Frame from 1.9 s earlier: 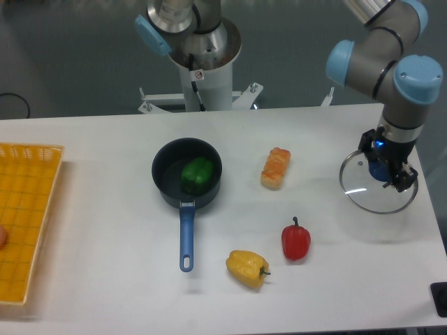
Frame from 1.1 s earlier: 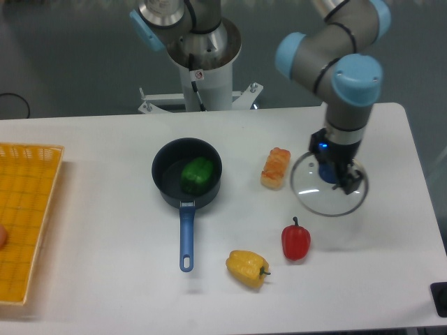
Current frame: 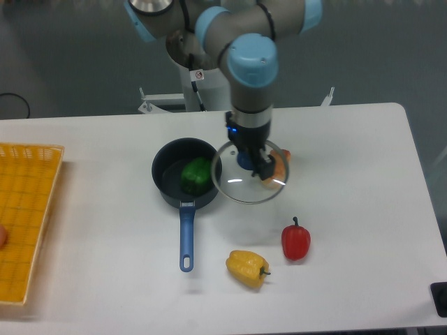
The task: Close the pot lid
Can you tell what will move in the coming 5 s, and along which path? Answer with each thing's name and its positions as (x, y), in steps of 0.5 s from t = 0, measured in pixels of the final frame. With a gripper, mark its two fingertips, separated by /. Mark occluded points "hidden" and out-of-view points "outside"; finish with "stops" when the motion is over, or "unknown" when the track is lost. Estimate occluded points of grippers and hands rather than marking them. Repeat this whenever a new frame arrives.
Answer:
glass lid with blue knob: (250, 171) (231, 166) (213, 162) (194, 157) (190, 161) (187, 164) (186, 165) stops
gripper: (256, 175)/(244, 159) (227, 167)/(215, 152) (210, 159)/(199, 144) (200, 163)/(188, 148) (198, 166)/(187, 152) (192, 169)/(181, 154) (191, 170)/(181, 156) stops

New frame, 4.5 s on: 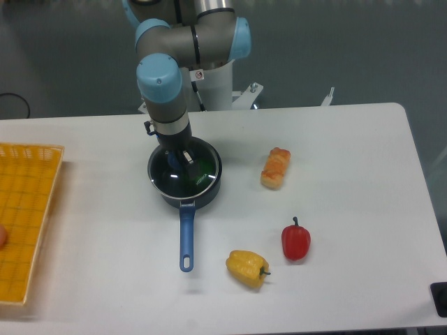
gripper: (188, 173)/(178, 159) (190, 173)/(179, 159) (192, 173)/(181, 159) (192, 173)/(180, 157) (193, 174)/(179, 155) (194, 175)/(176, 151) (198, 170)/(178, 146) (207, 163)/(186, 140) (233, 158)/(210, 135) (290, 154)/(264, 130) (335, 162)/(312, 134)

